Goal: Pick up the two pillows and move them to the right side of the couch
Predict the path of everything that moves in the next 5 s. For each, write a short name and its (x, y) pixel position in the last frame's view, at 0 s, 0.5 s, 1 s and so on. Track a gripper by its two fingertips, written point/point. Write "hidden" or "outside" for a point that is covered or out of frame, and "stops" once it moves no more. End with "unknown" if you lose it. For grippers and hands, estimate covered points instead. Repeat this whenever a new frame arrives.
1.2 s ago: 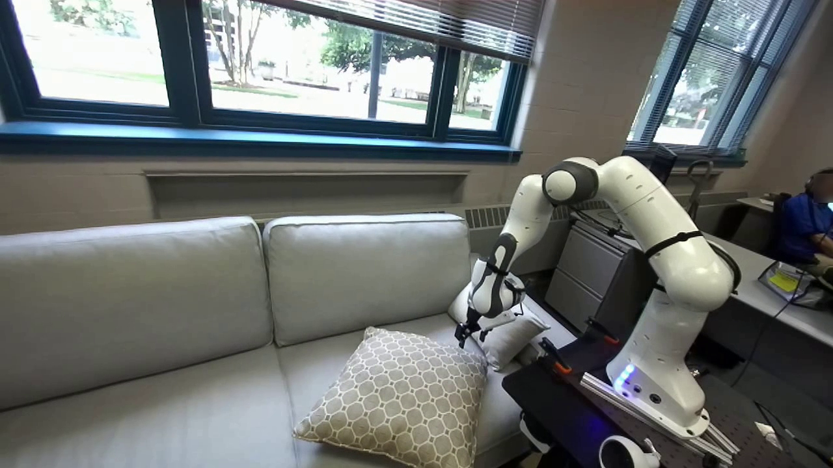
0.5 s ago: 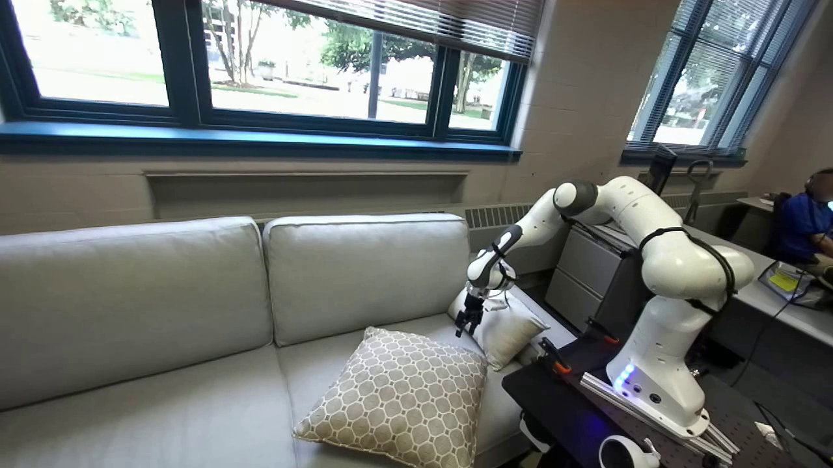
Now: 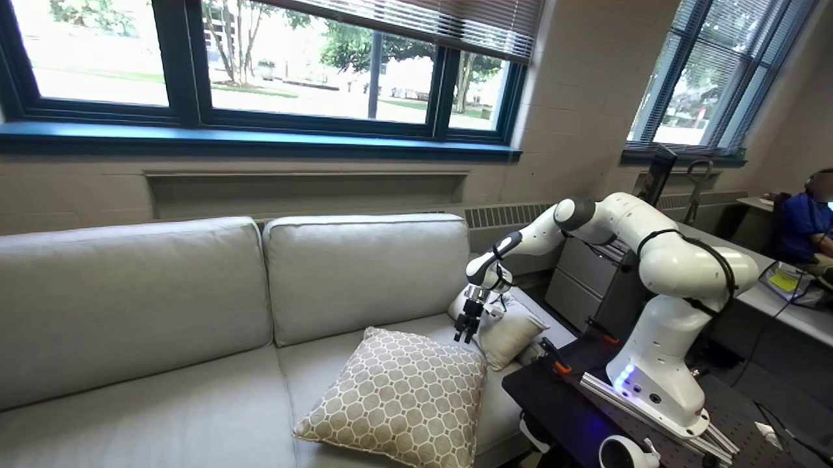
beige patterned pillow: (402, 396) (402, 396) (402, 395) (401, 395) (400, 396) (399, 396) (400, 396) (407, 394) (412, 386) (418, 371) (440, 345)
gripper: (468, 343)/(458, 342) (452, 346)/(442, 340) (448, 356)/(438, 347) (445, 361)/(437, 354) (433, 360)/(430, 358) (428, 359)/(428, 359) (433, 355)/(433, 355) (446, 352)/(445, 352) (452, 345)/(451, 345) (445, 313)/(444, 313) (455, 284)/(454, 284)

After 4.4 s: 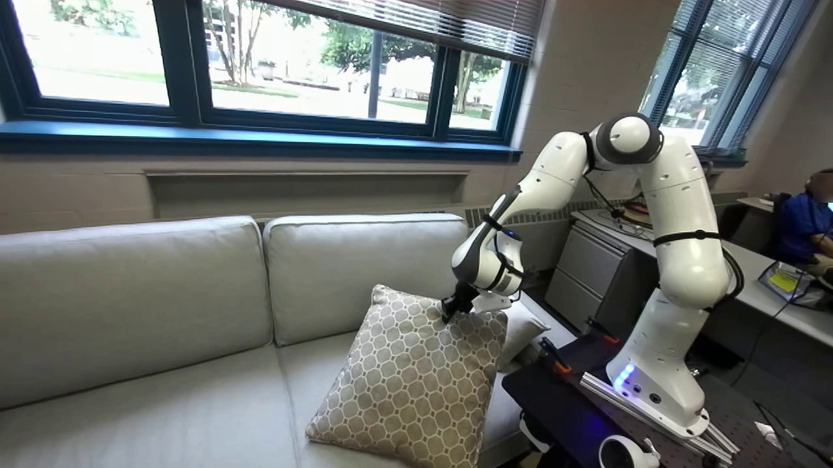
beige patterned pillow: (414, 376) (436, 350) (458, 324) (479, 317) (495, 310) (496, 307) (495, 305) (490, 310) (484, 317) (481, 320) (488, 321)
gripper: (445, 320)/(444, 320) (452, 288)/(451, 289) (471, 274)/(470, 274) (492, 271)/(491, 271) (507, 260)/(506, 260) (513, 249)/(513, 249) (506, 250)/(505, 250) (493, 256)/(493, 256) (483, 268)/(483, 268) (476, 272)/(476, 272) (493, 273)/(489, 272)

